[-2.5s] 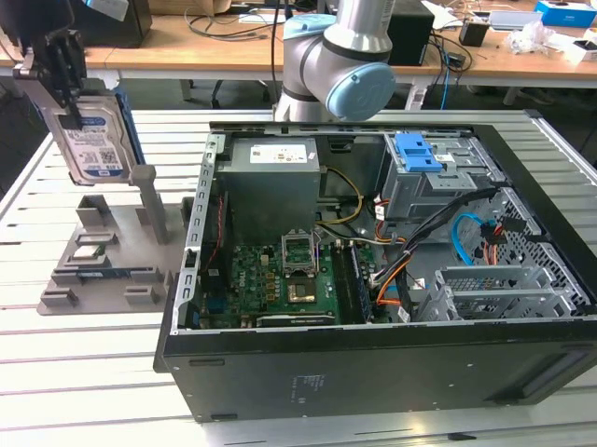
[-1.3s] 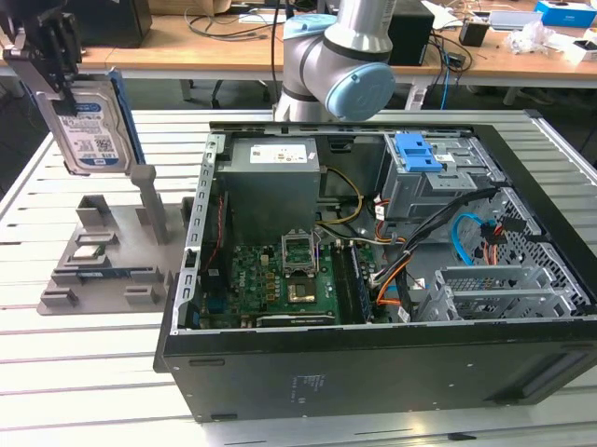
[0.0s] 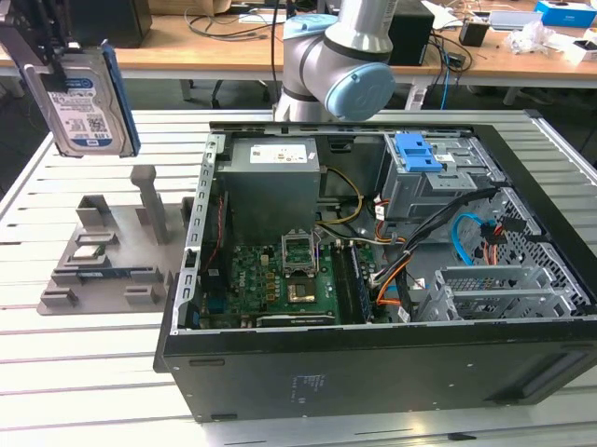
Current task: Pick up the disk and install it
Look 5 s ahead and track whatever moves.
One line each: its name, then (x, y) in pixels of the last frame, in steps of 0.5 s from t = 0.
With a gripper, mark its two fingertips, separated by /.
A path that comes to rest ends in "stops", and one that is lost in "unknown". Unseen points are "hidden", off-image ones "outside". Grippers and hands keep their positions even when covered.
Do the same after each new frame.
hard disk in blue caddy: (83, 103) (81, 98) (79, 92) (76, 85) (68, 62) (63, 50) (60, 40) (59, 32) (63, 32) (77, 32) (99, 32)
gripper: (66, 81)/(58, 90) (64, 74)/(55, 84) (61, 66)/(52, 76) (57, 58)/(48, 67) (49, 36)/(39, 44) (43, 21)/(33, 29) (38, 7)/(28, 15) outside/(24, 7) outside/(25, 7) outside/(42, 7) (78, 0)/(69, 7)

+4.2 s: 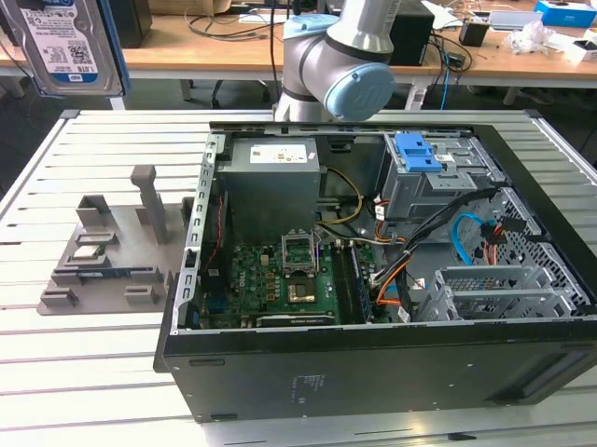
hard disk in blue caddy: (64, 32) (86, 32) (108, 32) (129, 32) (148, 32) (165, 32) (182, 32) (194, 32) (209, 32) (225, 32) (239, 32)
gripper: outside/(29, 7) outside/(52, 7) (85, 0)/(77, 8) (106, 0)/(99, 8) (127, 1)/(121, 8) (148, 1)/(143, 9) (164, 1)/(159, 9) (178, 2)/(174, 9) (191, 2)/(188, 9) (210, 2)/(207, 10) (224, 3)/(222, 10)

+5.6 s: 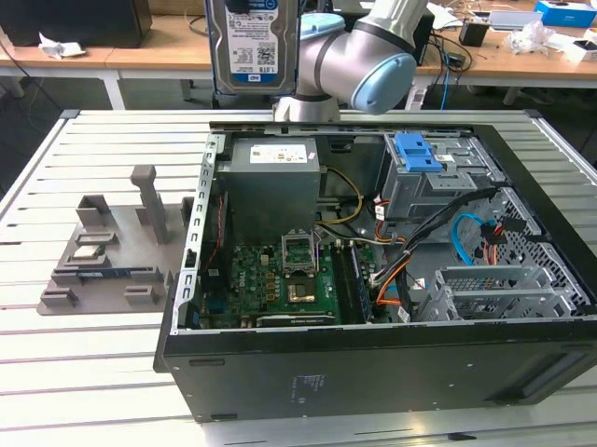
hard disk in blue caddy: (254, 32) (267, 32) (281, 32) (298, 32) (314, 32) (323, 32) (333, 33) (341, 34) (350, 35) (358, 36) (361, 41)
gripper: (241, 3)/(240, 10) (253, 3)/(252, 11) (266, 4)/(266, 11) (287, 4)/(288, 11) (301, 4)/(302, 12) (308, 4)/(310, 12) (320, 5)/(323, 12) (329, 5)/(332, 12) (343, 5)/(347, 13) (346, 7)/(350, 14) (348, 11)/(352, 19)

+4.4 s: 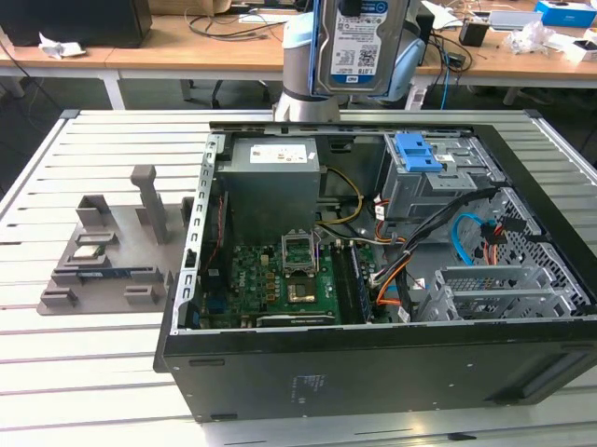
hard disk in blue caddy: (357, 35) (361, 40) (363, 46) (366, 52) (368, 57) (371, 62) (373, 67) (376, 73) (378, 77) (380, 82) (382, 86)
gripper: (346, 6)/(350, 13) (348, 11)/(352, 18) (351, 16)/(354, 24) (353, 21)/(357, 30) (356, 27)/(360, 36) (358, 32)/(362, 41) (360, 37)/(365, 47) (362, 40)/(367, 51) (364, 44)/(369, 55) (366, 49)/(371, 61) (368, 54)/(373, 65)

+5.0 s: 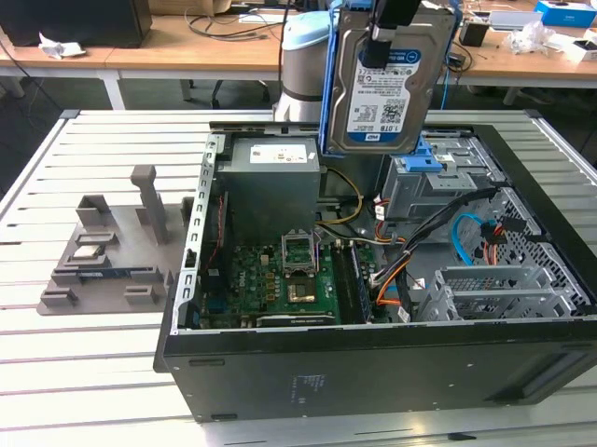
hard disk in blue caddy: (382, 86) (386, 92) (389, 99) (392, 106) (395, 111) (397, 117) (400, 122) (404, 128) (407, 135) (411, 143) (416, 152)
gripper: (368, 54)/(373, 65) (370, 59)/(376, 72) (372, 63)/(378, 76) (375, 70)/(382, 84) (378, 76)/(384, 90) (380, 81)/(387, 96) (382, 86)/(390, 102) (384, 91)/(392, 107) (386, 95)/(394, 112) (390, 104)/(398, 121) (395, 114)/(403, 133)

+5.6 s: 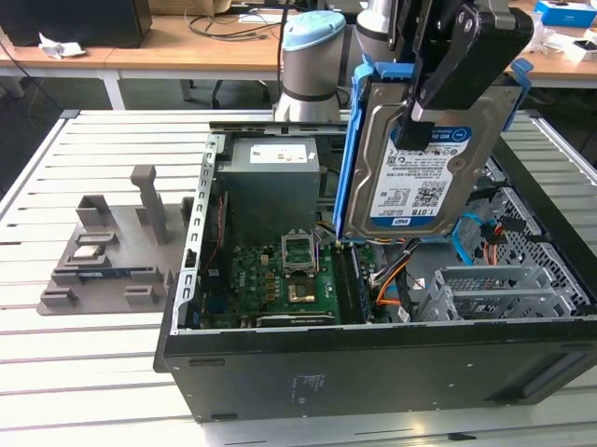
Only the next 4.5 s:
hard disk in blue caddy: (422, 163) (427, 173) (432, 180) (437, 183) (461, 182) (494, 182) (515, 182) (531, 182) (542, 184) (548, 186)
gripper: (398, 122)/(408, 142) (402, 132)/(413, 153) (406, 140)/(417, 162) (410, 142)/(421, 166) (441, 142)/(454, 165) (473, 142)/(489, 165) (491, 142)/(508, 165) (513, 142)/(532, 165) (525, 142)/(544, 165) (527, 150)/(546, 172)

